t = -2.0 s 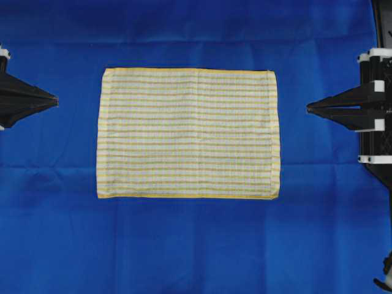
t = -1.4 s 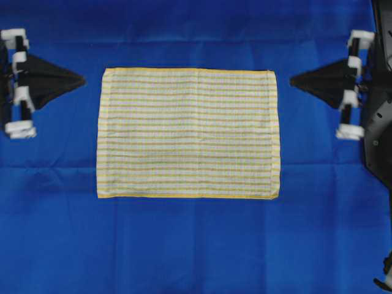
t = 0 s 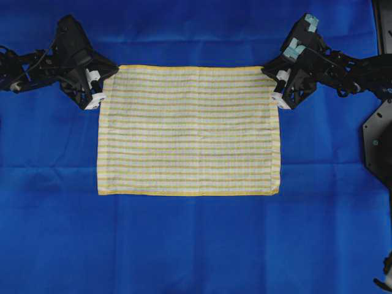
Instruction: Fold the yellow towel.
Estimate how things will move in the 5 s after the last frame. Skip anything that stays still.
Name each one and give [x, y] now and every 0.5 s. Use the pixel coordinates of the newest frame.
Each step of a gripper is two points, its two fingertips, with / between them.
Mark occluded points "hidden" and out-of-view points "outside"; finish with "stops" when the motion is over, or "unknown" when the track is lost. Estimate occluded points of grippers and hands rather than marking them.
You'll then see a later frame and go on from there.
yellow checked towel: [189, 131] [189, 131] [189, 130] [189, 144] [189, 152] [189, 156] [188, 161] stops
robot's left gripper: [113, 69]/[115, 73] [110, 69]/[112, 73] [108, 65]/[110, 69] [107, 102]/[108, 106] [98, 153]/[98, 158] [107, 172]/[106, 177] [107, 172]/[106, 178] [112, 145]/[110, 177] [109, 113]/[114, 141] [106, 126]/[109, 138] [107, 131]/[108, 135]
robot's right gripper: [266, 70]/[269, 67] [267, 68]/[270, 64] [269, 66]/[272, 63] [269, 99]/[271, 95] [271, 153]/[272, 148] [271, 172]/[272, 167] [271, 189]/[272, 167] [269, 174]/[272, 141] [266, 141]/[276, 114] [265, 140]/[272, 121] [266, 134]/[267, 130]

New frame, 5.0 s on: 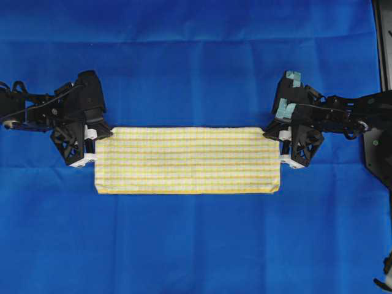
yellow checked towel: [187, 160] [188, 155] [191, 141] [198, 126] [214, 121] [227, 125] [224, 127] [213, 128] [202, 129] [195, 130] [186, 130]
robot's left gripper: [107, 131]/[108, 135] [111, 134]/[112, 137] [110, 134]/[111, 138] [147, 183]/[147, 187] [203, 207]/[203, 211] [237, 215]/[236, 220] [256, 215]/[255, 219] [240, 211]/[239, 215] [194, 204]/[193, 208] [184, 201]/[183, 209] [166, 189]/[161, 220]
robot's right gripper: [266, 135]/[267, 130] [266, 126]/[267, 121] [266, 119]/[268, 114] [241, 66]/[243, 62] [229, 37]/[231, 33] [227, 33]/[230, 29] [246, 27]/[249, 23] [224, 31]/[227, 28] [174, 36]/[177, 32] [172, 38]/[175, 34] [178, 54]/[194, 30]

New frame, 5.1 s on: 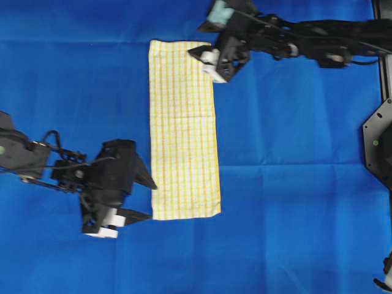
yellow checked towel: [184, 130] [184, 130] [184, 130] [184, 130] [183, 127] [182, 123] [182, 121] [183, 120] [183, 119] [183, 131] [183, 150]
robot's left gripper: [156, 186]/[150, 218] [133, 133]/[132, 165] [136, 109]/[138, 145] [146, 44]/[160, 76] [149, 32]/[165, 56] [165, 38]/[167, 42] [164, 40]/[166, 43] [165, 37]/[167, 41] [160, 32]/[163, 36] [162, 80]/[163, 84] [162, 140]/[162, 145]
robot's right gripper: [187, 51]/[204, 26] [230, 59]/[247, 34] [227, 68]/[243, 41] [211, 42]/[231, 19] [200, 46]/[222, 27] [208, 45]/[212, 42] [209, 42]/[213, 39] [213, 29]/[216, 26] [212, 28]/[216, 25] [213, 74]/[216, 70] [214, 129]/[216, 125]

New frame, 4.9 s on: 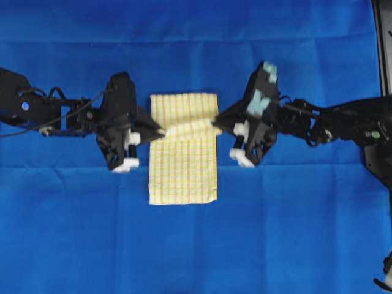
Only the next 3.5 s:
yellow checked towel: [183, 149] [183, 158] stops
robot's left gripper: [162, 132]/[162, 137] [160, 171]/[160, 176] [163, 177]/[163, 182] [159, 170]/[156, 204] [130, 160]/[125, 195] [89, 138]/[82, 174] [62, 125]/[54, 162] [54, 126]/[45, 161]
robot's right gripper: [214, 122]/[216, 118] [211, 154]/[213, 149] [209, 169]/[211, 164] [204, 196]/[213, 161] [239, 180]/[243, 144] [290, 169]/[286, 129] [311, 166]/[306, 127] [314, 166]/[308, 128]

